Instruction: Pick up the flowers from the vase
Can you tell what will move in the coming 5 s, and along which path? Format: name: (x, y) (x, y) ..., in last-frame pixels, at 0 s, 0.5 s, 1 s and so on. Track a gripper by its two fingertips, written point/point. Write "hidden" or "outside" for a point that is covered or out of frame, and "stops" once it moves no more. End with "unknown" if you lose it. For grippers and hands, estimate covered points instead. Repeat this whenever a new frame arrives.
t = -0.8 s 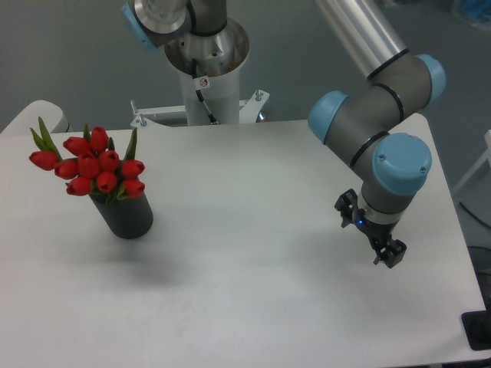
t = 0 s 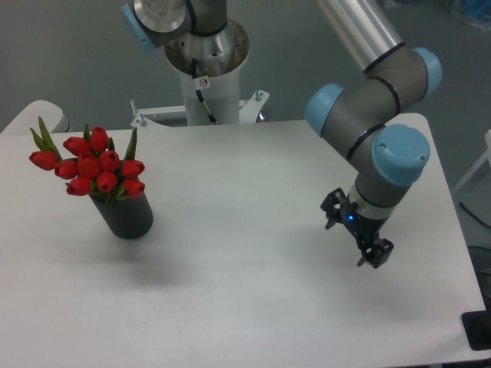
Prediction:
red tulip bouquet: (97, 170) (97, 170) (97, 170) (97, 170) (97, 170) (97, 170) (92, 166) (89, 161) (90, 154) (97, 145) (103, 138)
gripper: (362, 261)/(332, 227) (311, 237)/(282, 203) (251, 209)/(224, 175) (190, 192)/(164, 156) (146, 191)/(122, 152) (124, 192)/(103, 151) (107, 192)/(89, 152) (93, 176)/(91, 174) (96, 172)/(94, 169) (103, 164)/(101, 161) (104, 159)/(102, 156)

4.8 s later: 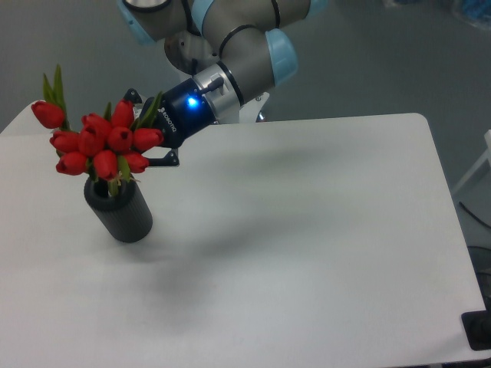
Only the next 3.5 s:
red tulip bouquet: (101, 141) (106, 134) (122, 130) (180, 140) (237, 150) (285, 204) (302, 220) (306, 235)
gripper: (104, 162)/(102, 159) (105, 153)/(103, 150) (111, 145)/(109, 141) (174, 135)/(171, 131) (224, 169)/(222, 166) (290, 217)/(289, 217) (311, 220)/(310, 220) (318, 224)/(317, 223)

